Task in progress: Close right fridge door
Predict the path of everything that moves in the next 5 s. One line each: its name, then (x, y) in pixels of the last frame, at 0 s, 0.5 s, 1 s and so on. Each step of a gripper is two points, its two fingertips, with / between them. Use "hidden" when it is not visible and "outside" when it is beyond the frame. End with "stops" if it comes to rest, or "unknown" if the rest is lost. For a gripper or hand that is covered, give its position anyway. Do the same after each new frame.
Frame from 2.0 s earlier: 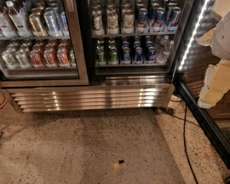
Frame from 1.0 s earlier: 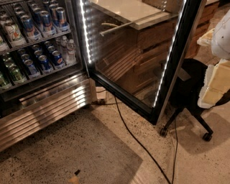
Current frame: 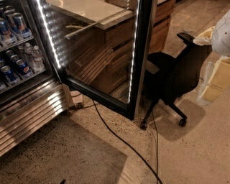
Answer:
robot gripper: (194, 41)/(200, 103) (191, 38)/(196, 94) (189, 31)/(189, 84) (187, 25)/(183, 77) (187, 25)/(183, 75) (183, 30)/(181, 76) (177, 38)/(178, 79) (175, 45)/(176, 79) (171, 55)/(172, 74) (171, 61)/(172, 67) (170, 63)/(173, 65)

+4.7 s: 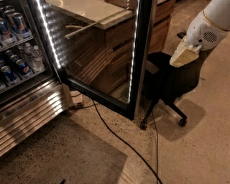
steel-framed glass fridge door: (101, 49) (96, 51) (91, 54) (88, 57) (117, 58) (149, 61) (164, 61) (169, 59) (174, 57) (173, 60) (171, 62)

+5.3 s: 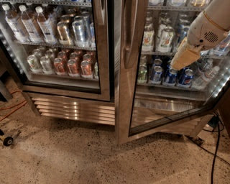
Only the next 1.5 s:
steel-framed glass fridge door: (170, 63) (170, 65) (169, 67) (168, 68)

